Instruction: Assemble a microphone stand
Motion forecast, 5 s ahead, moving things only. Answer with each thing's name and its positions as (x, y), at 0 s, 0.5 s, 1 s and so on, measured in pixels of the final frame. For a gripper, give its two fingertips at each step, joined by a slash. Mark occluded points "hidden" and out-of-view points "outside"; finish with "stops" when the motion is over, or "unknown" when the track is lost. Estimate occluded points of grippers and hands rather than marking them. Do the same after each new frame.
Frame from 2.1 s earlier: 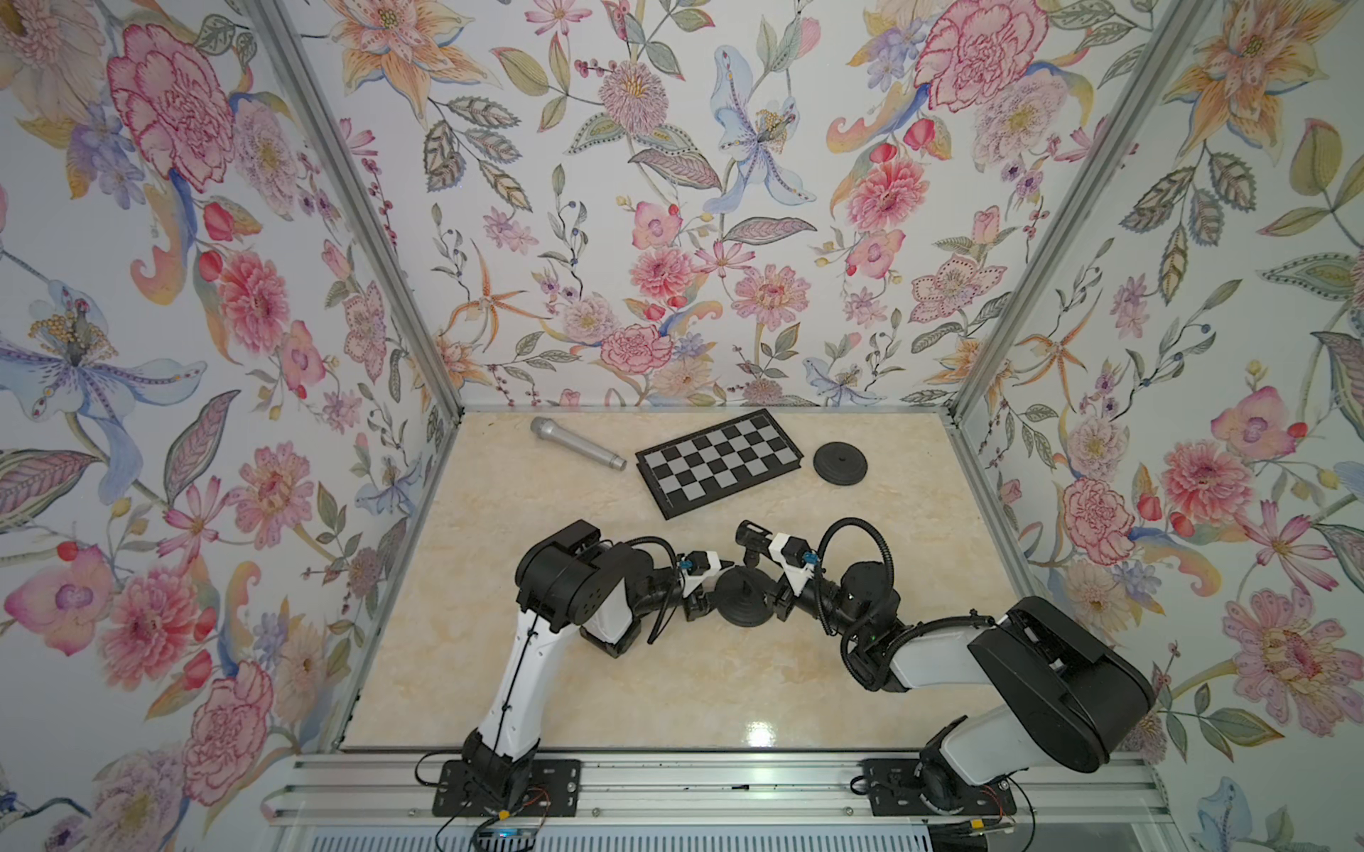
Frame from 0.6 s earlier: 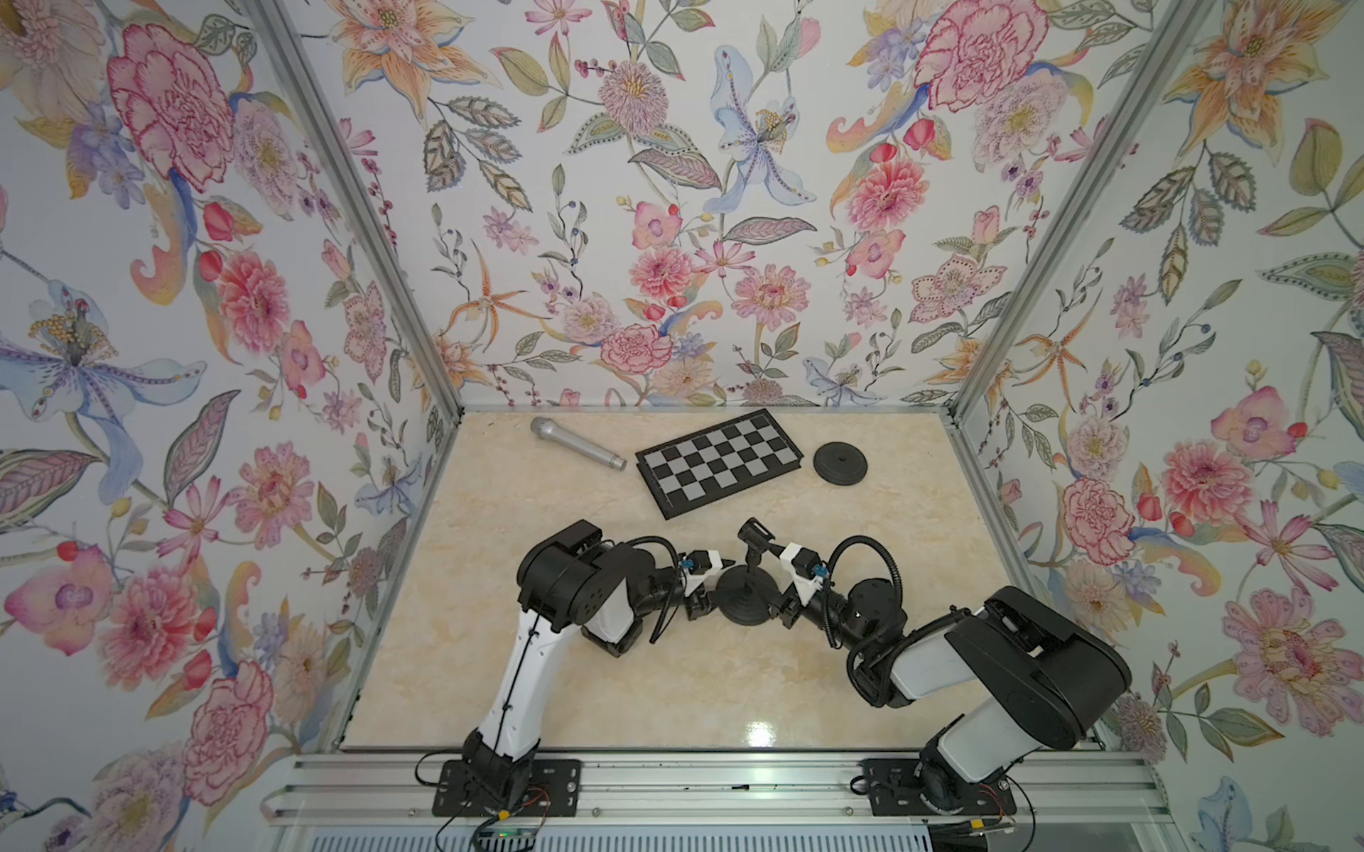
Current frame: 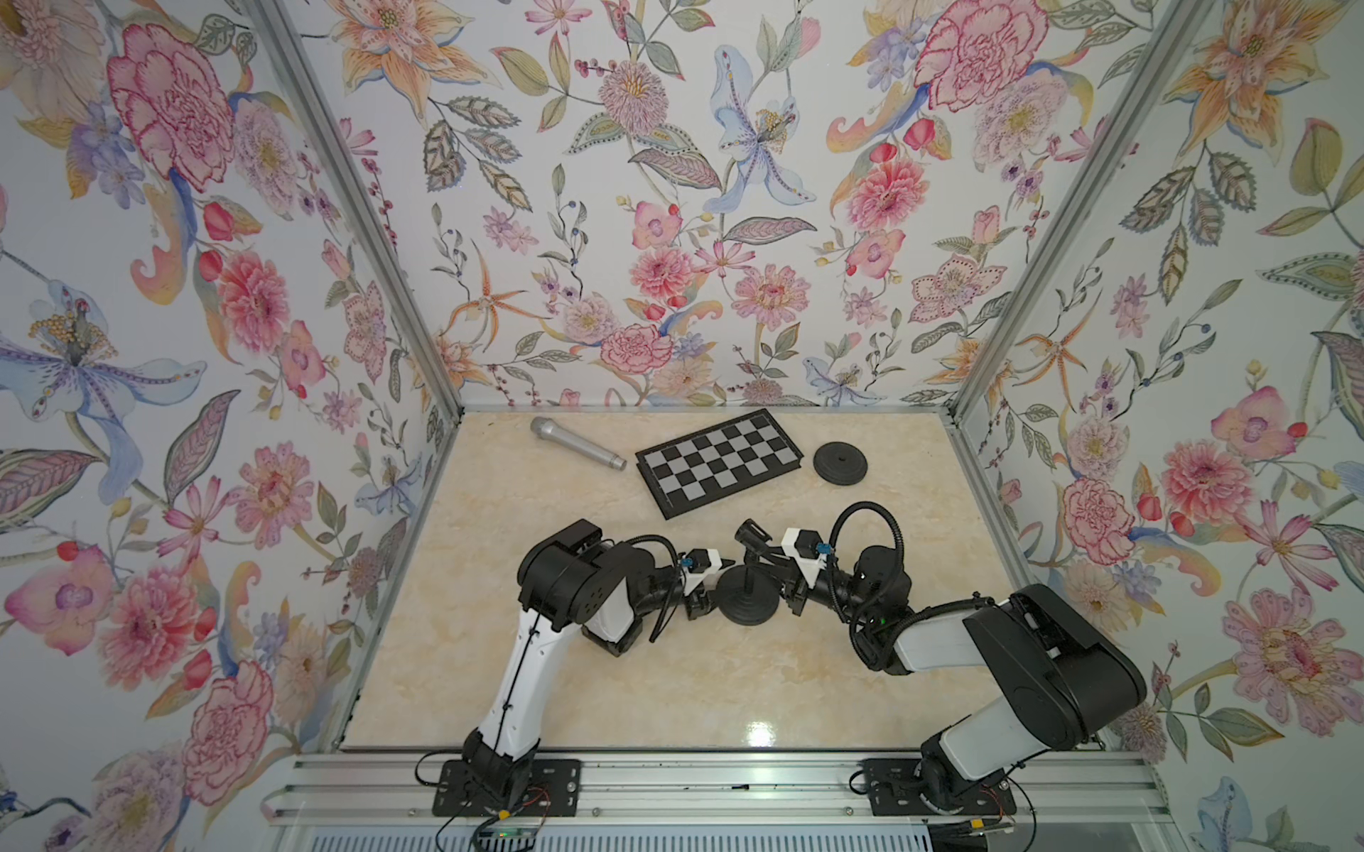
robot's right gripper: (748, 562)/(754, 551) (742, 559)/(753, 553) (753, 569)/(773, 551) (745, 541)/(748, 536) (746, 541)/(756, 538) (759, 566)/(781, 550) (744, 541)/(749, 528) (743, 538)/(752, 530) (750, 559)/(770, 546) (745, 547)/(753, 523) (746, 542)/(750, 531)

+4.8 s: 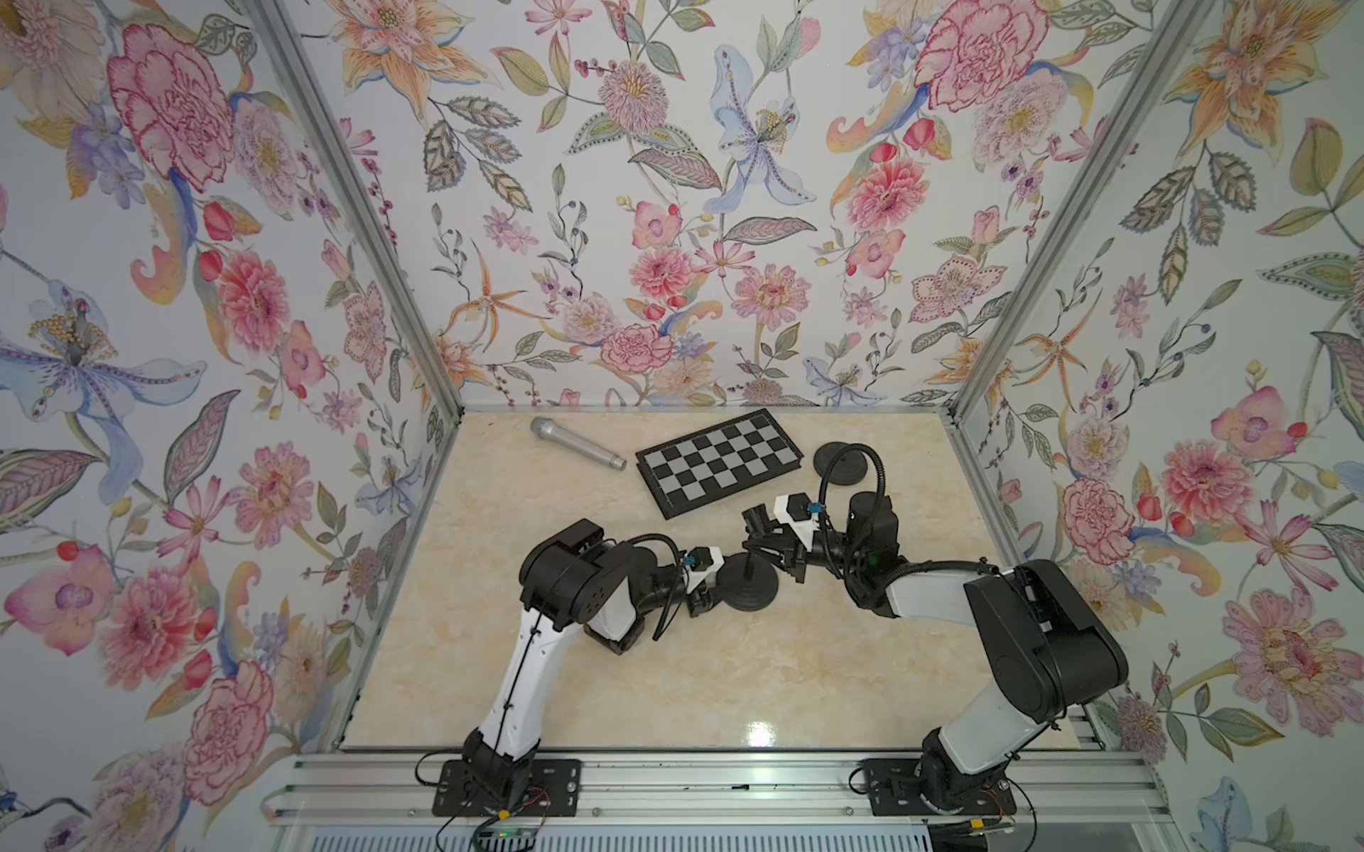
robot's right gripper: (744, 543)/(746, 531) (742, 537)/(753, 531) (748, 565)/(769, 551) (747, 548)/(758, 526) (744, 543)/(749, 532) (744, 540)/(757, 536) (746, 555)/(759, 528) (749, 544)/(752, 532) (746, 537)/(758, 531) (758, 548)/(779, 533) (757, 550)/(764, 528)

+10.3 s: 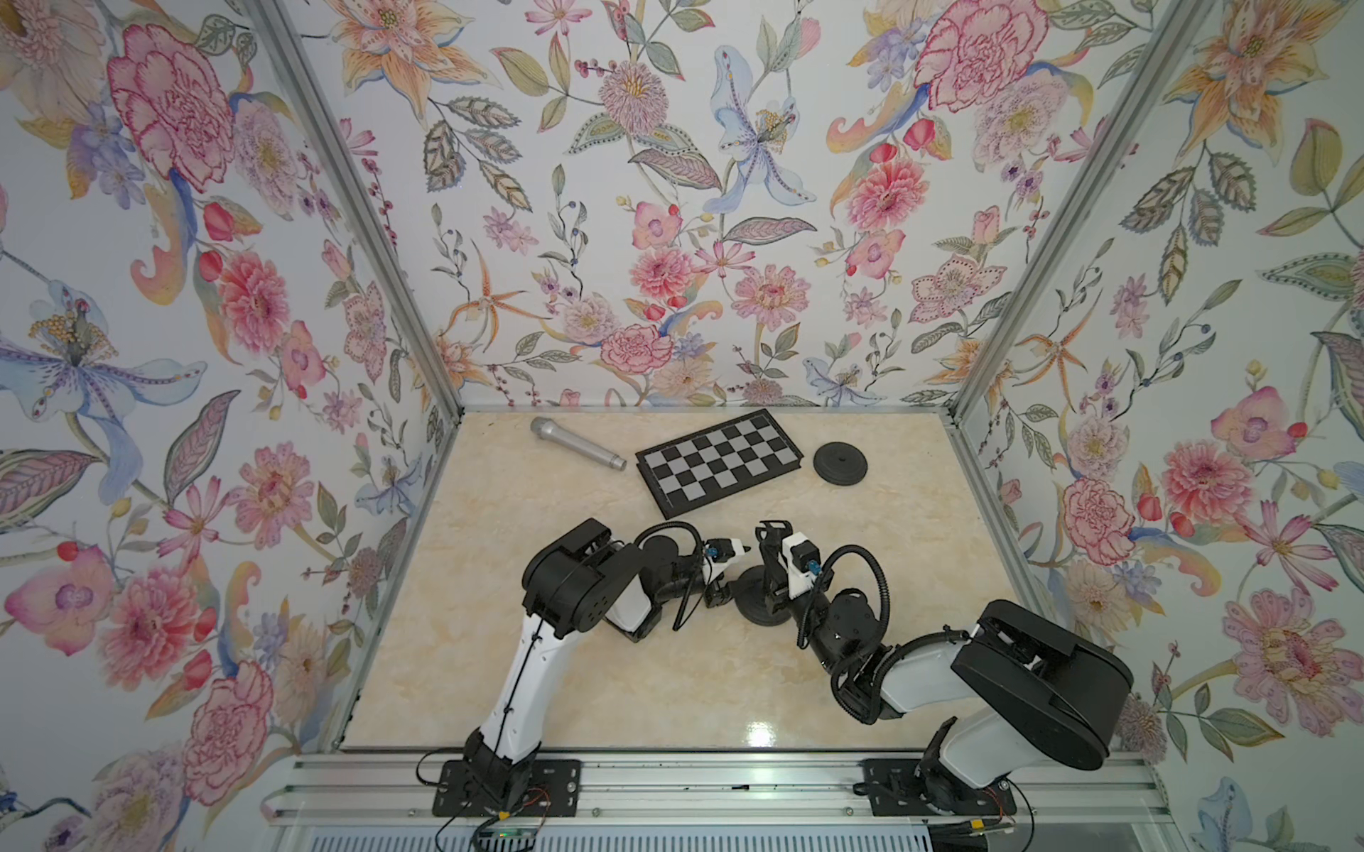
round black stand base: (765, 594) (765, 594) (767, 594) (767, 597) (799, 584) (841, 564) (916, 568) (916, 535) (911, 499) (908, 475) (908, 475)
black pole with mic clip: (771, 550) (776, 552) (776, 552) (774, 553) (808, 541) (856, 523) (939, 528) (940, 492) (935, 452) (931, 426) (931, 426)
robot's left gripper: (752, 551)/(761, 579) (752, 550)/(761, 577) (751, 549)/(761, 577) (749, 546)/(760, 573) (741, 543)/(755, 568) (724, 555)/(740, 580) (717, 544)/(736, 568) (697, 531)/(718, 552) (671, 516)/(696, 535) (639, 506)/(682, 528) (601, 525)/(651, 531)
robot's right gripper: (763, 545)/(774, 540) (750, 555)/(775, 542) (761, 559)/(771, 537) (763, 555)/(770, 545) (763, 546)/(775, 540) (842, 513)/(856, 511) (947, 512)/(962, 516) (944, 407)/(957, 408) (923, 419)/(937, 420) (923, 423)/(968, 430) (832, 437)/(880, 441)

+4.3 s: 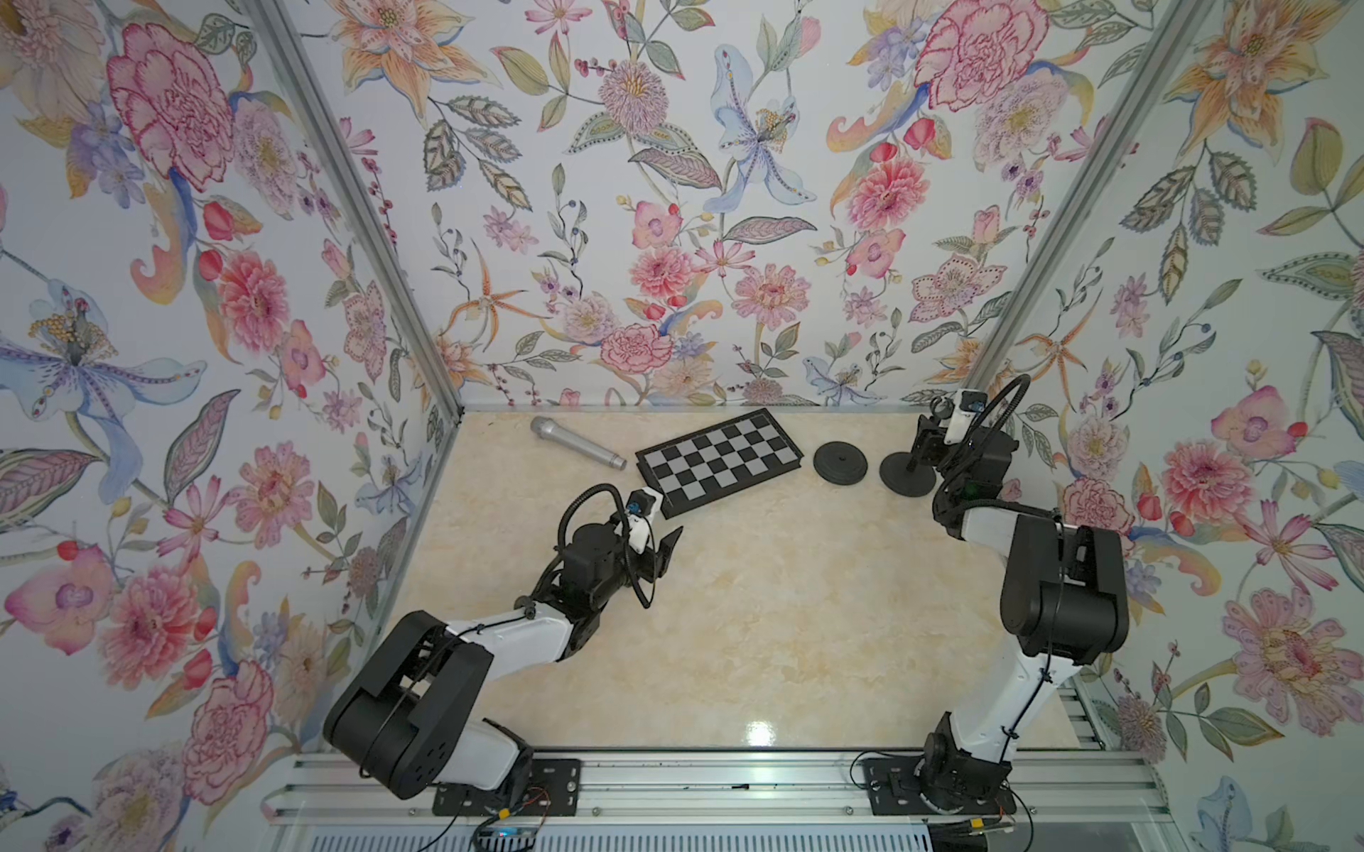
round black stand base: (840, 462) (840, 462) (840, 462) (840, 462) (840, 462) (806, 491) (751, 539) (715, 583) (720, 589) stops
robot's left gripper: (652, 509)/(681, 527) (615, 517)/(665, 534) (593, 534)/(643, 536) (587, 536)/(638, 538) (585, 535)/(636, 536) (585, 531)/(636, 531) (549, 538)/(600, 528) (534, 553)/(583, 535) (561, 577)/(590, 547) (574, 590)/(593, 556) (570, 597)/(586, 558)
robot's right gripper: (923, 417)/(961, 420) (857, 450)/(908, 455) (807, 423)/(849, 428) (806, 441)/(846, 447) (800, 453)/(839, 458) (798, 466)/(837, 471) (732, 537)/(772, 532) (680, 597)/(716, 584) (716, 529)/(763, 508) (737, 513)/(786, 491) (736, 516)/(784, 494)

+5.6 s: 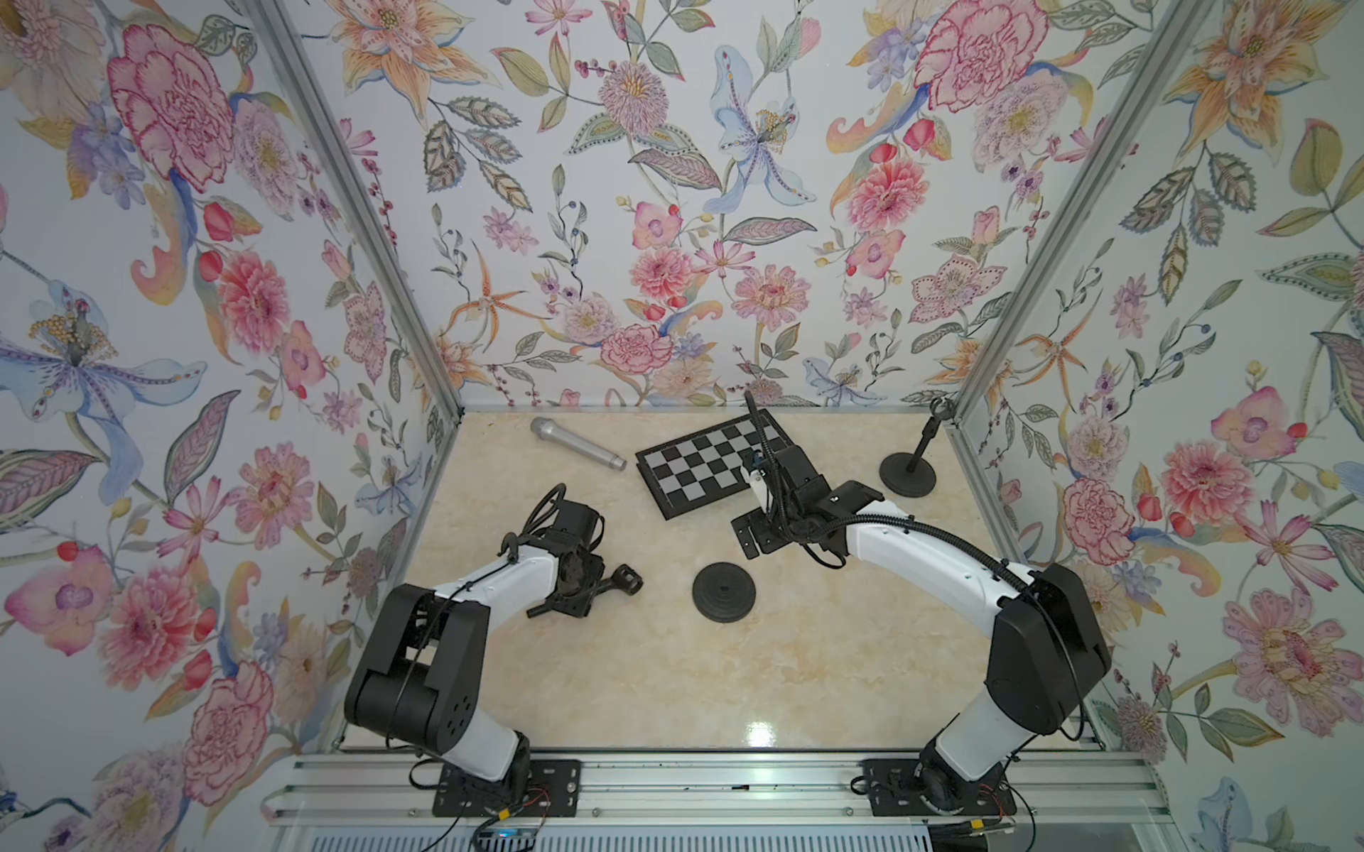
black pole with mic clip: (593, 596) (619, 555) (682, 503) (709, 506) (705, 514) (699, 518) (695, 520) (739, 514) (795, 507) (778, 534) (761, 543)
robot's left gripper: (586, 602)/(594, 579) (600, 582)/(606, 572) (694, 496)/(703, 493) (708, 496)/(717, 495) (708, 508)/(715, 504) (700, 514)/(706, 509) (695, 514)/(702, 509) (679, 496)/(704, 485) (682, 486)/(713, 524) (721, 498)/(737, 541) (748, 528)/(756, 557)
robot's right gripper: (739, 534)/(786, 511) (746, 517)/(796, 494) (756, 543)/(792, 515) (744, 602)/(771, 555) (716, 575)/(738, 532) (705, 568)/(722, 534) (703, 564)/(715, 540) (729, 548)/(743, 526) (790, 505)/(803, 505) (793, 522)/(802, 531) (774, 530)/(784, 540)

